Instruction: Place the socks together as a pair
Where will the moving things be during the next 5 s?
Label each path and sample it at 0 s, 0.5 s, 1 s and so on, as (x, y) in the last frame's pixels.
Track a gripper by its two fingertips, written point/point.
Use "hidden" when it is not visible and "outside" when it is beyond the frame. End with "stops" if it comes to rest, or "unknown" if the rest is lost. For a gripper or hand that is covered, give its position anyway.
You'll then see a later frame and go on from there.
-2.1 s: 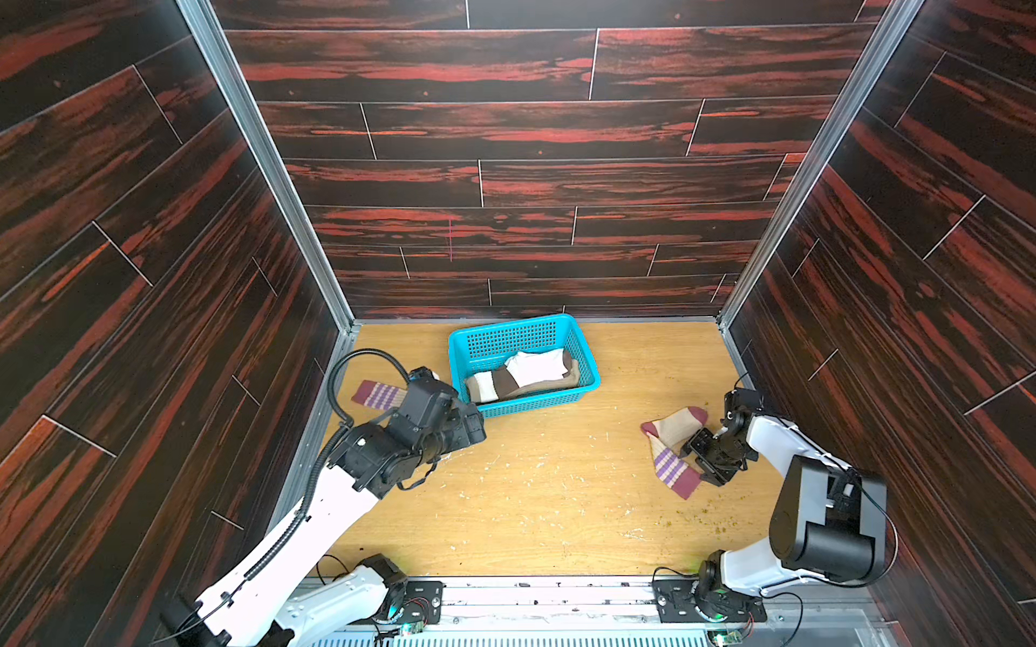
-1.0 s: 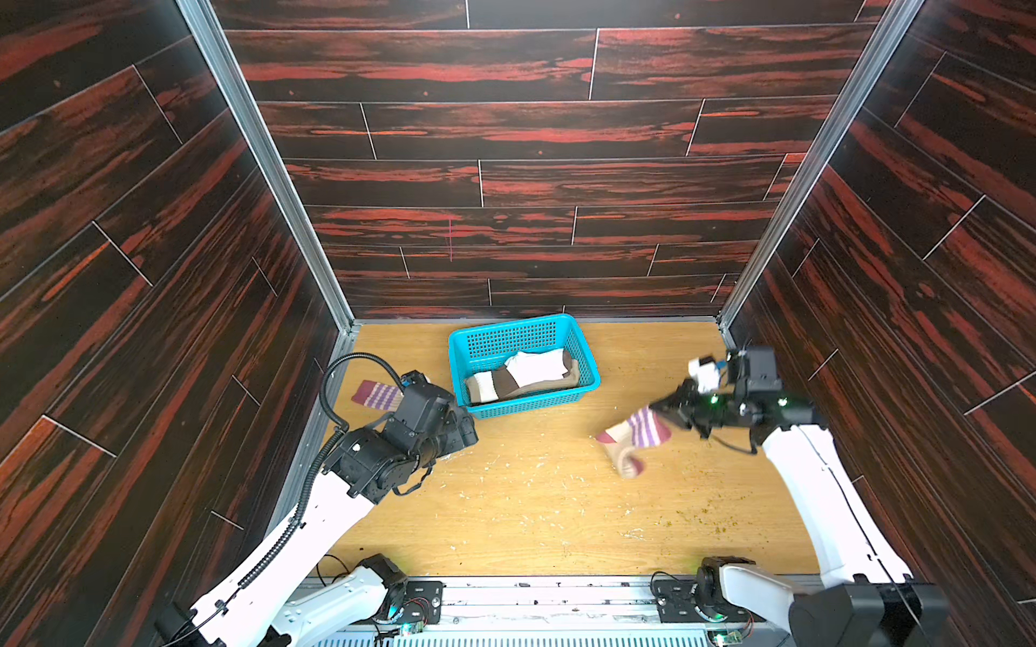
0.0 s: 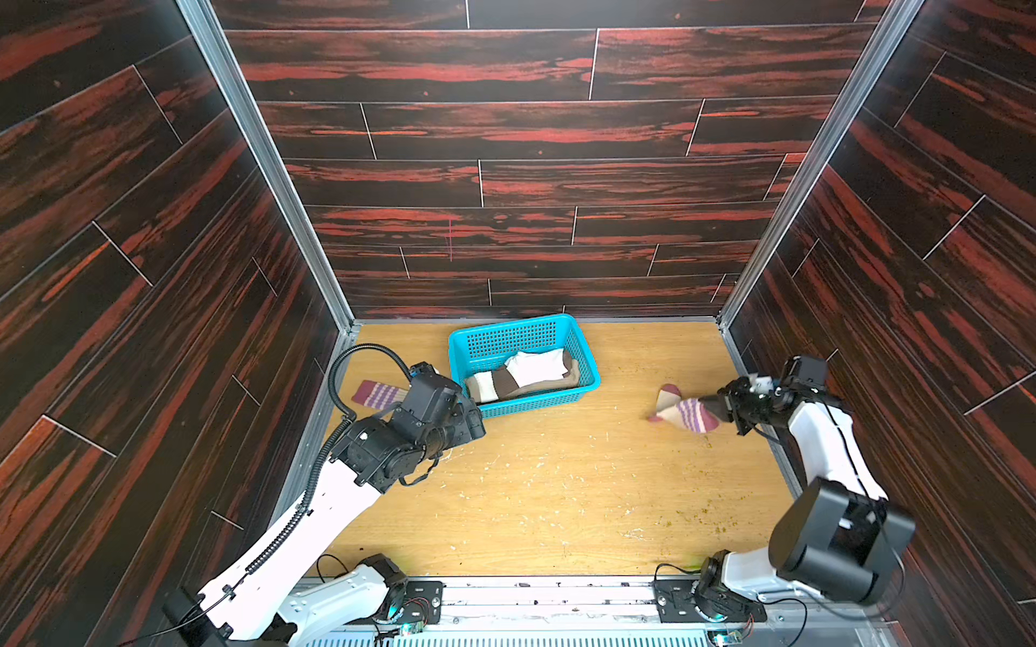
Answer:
beige sock with purple stripes: (683, 411) (659, 378) (643, 418) (627, 459) (599, 497) stops
beige sock with purple stripes: (401, 406) (401, 406) (401, 406) (401, 406) (401, 406) (401, 406) (401, 406) (401, 406) (401, 406) (406, 411) (416, 426)
robot's left gripper: (440, 428)/(479, 414) (440, 427)/(479, 414) (440, 427)/(479, 414) (433, 442)/(471, 427) (421, 466)/(460, 449) (482, 492)/(517, 485) (400, 469)/(430, 438) (363, 426)/(386, 397) (367, 414)/(383, 394) (373, 409)/(374, 408) (367, 394)/(368, 393)
robot's right gripper: (701, 400)/(701, 401) (673, 345)/(674, 346) (698, 365)/(699, 365) (631, 434)/(632, 434) (559, 481)/(583, 482) (613, 461)/(631, 468) (602, 440)/(624, 446) (588, 444)/(608, 448) (578, 450)/(598, 454) stops

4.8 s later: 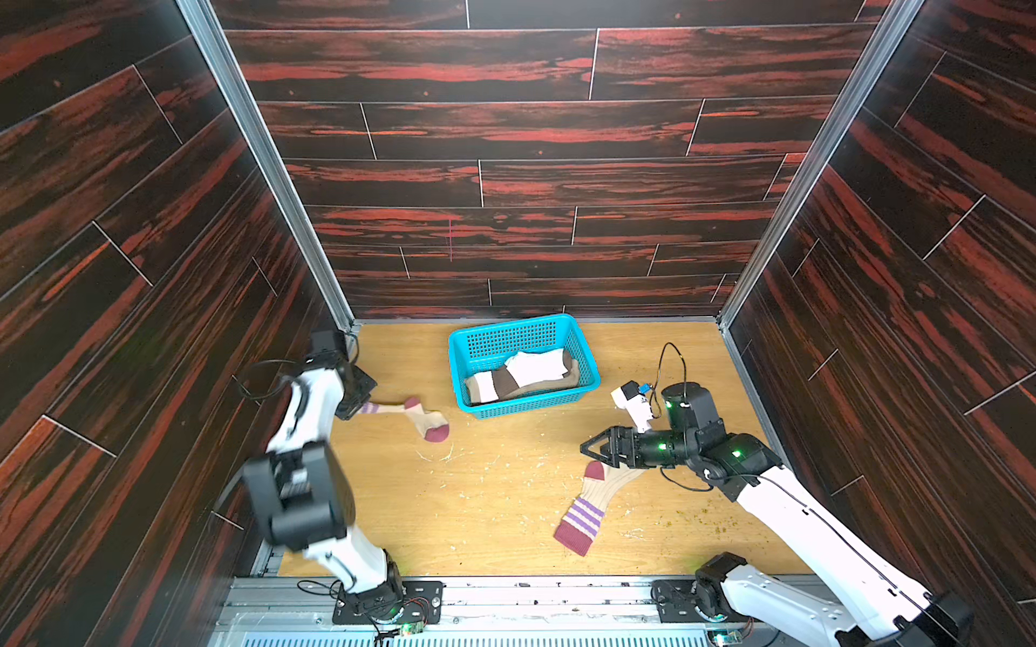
beige sock with purple stripes: (411, 416) (421, 438) (472, 422) (494, 426) (481, 457) (509, 469) (536, 481) (558, 490) (554, 488) (554, 487) (560, 479)
robot's left gripper: (361, 401)/(362, 400) (402, 410)/(403, 409) (488, 402)/(489, 401) (490, 418)/(490, 417) (482, 405)/(482, 404) (544, 379)/(545, 379) (548, 494)/(549, 495) (536, 505)/(537, 506) (530, 504)/(531, 505) (527, 503)/(528, 504) (514, 490)/(529, 500)
robot's right gripper: (581, 449)/(599, 451) (581, 452)/(599, 453) (587, 457)/(608, 455) (583, 460)/(603, 459) (582, 462)/(603, 460) (610, 450)/(635, 453) (614, 457)/(639, 462) (578, 476)/(599, 479) (564, 472)/(584, 471) (561, 469)/(567, 468) (588, 428)/(589, 429)

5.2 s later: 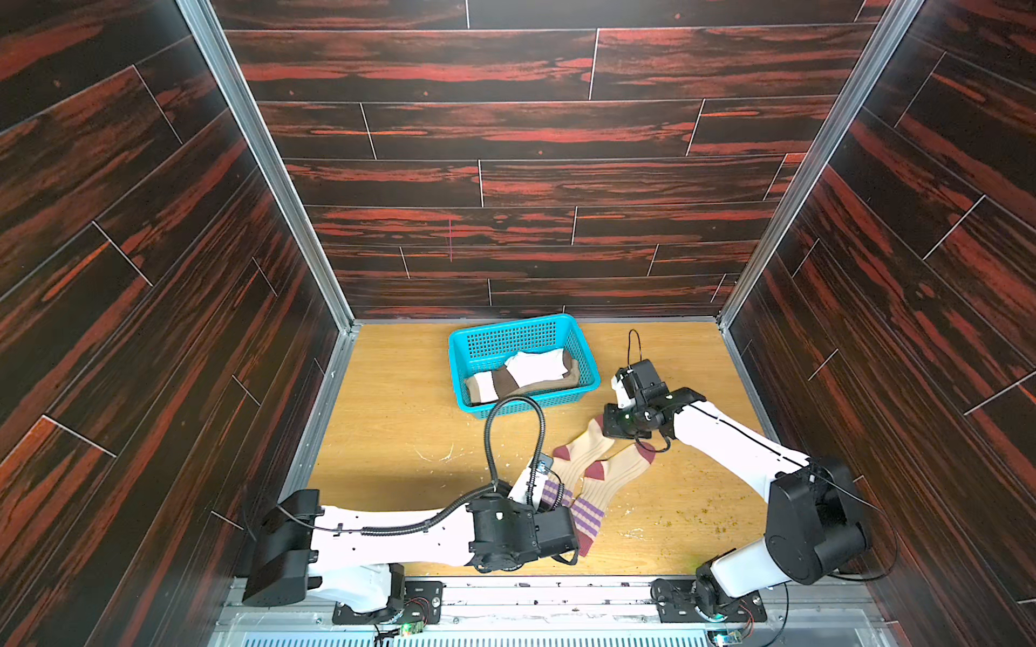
beige sock with purple stripes: (565, 476) (565, 477) (565, 477) (565, 477) (571, 472) (598, 454) (614, 463) (611, 474) (607, 484) stops
robot's left gripper: (507, 486)/(534, 500) (500, 538)/(528, 533) (514, 534)/(534, 516) (524, 530)/(541, 512) (531, 518)/(531, 517) (572, 496)/(573, 495) (576, 509)/(577, 508) (574, 519)/(575, 519) (563, 532)/(582, 522) (552, 545)/(578, 527) (572, 538)/(579, 533)
robot's right gripper: (605, 427)/(606, 427) (607, 435)/(607, 435) (607, 440)/(607, 440) (606, 442)/(607, 442) (606, 443)/(606, 443) (633, 411)/(633, 411) (648, 416)/(648, 416) (645, 431)/(646, 431) (645, 442)/(665, 449) (642, 445)/(662, 452) (641, 451)/(645, 453)

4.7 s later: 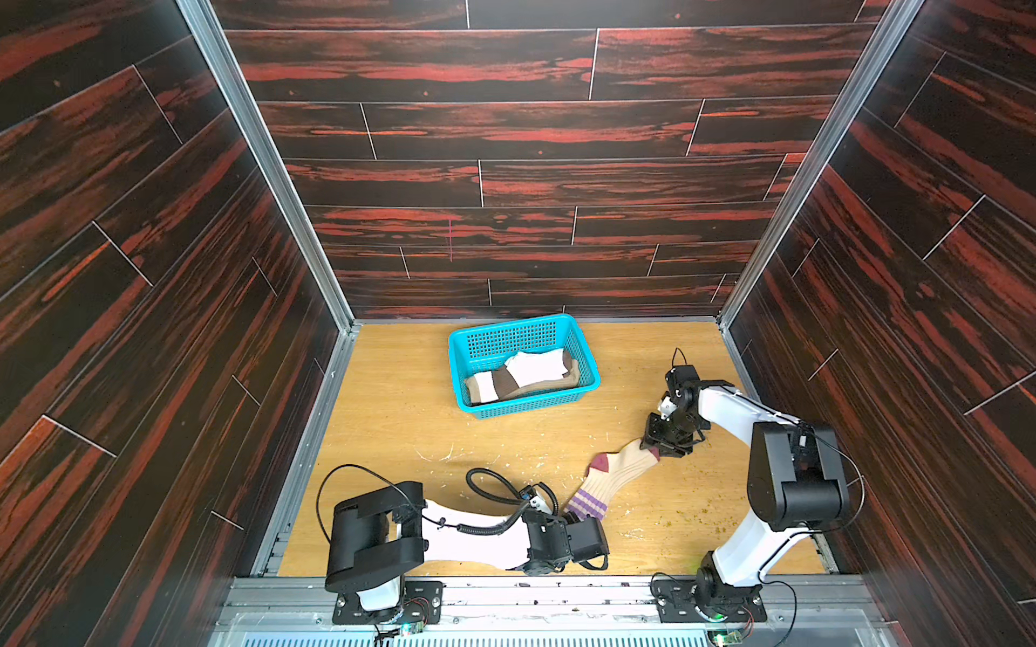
beige sock with purple stripes: (599, 497) (602, 486) (570, 426) (523, 359) (515, 363) (519, 370) (524, 377) stops
beige sock with purple stripes: (605, 487) (602, 482) (570, 423) (523, 357) (515, 361) (519, 369) (524, 376) stops
robot's left gripper: (553, 546)/(578, 528) (569, 534)/(571, 533) (526, 457)/(528, 455) (463, 372)/(465, 371) (467, 383)/(468, 382) (467, 392)/(483, 381) (450, 358)/(470, 344) (417, 354)/(451, 331) (364, 426)/(404, 403) (350, 441)/(389, 423) (373, 415)/(410, 404)
robot's right gripper: (641, 447)/(658, 454) (641, 451)/(642, 452) (634, 395)/(635, 396) (572, 334)/(574, 335) (557, 331)/(558, 332) (565, 348)/(575, 355) (572, 335)/(591, 346) (581, 350)/(600, 358) (645, 391)/(679, 397) (661, 414)/(700, 421) (678, 403)/(717, 411)

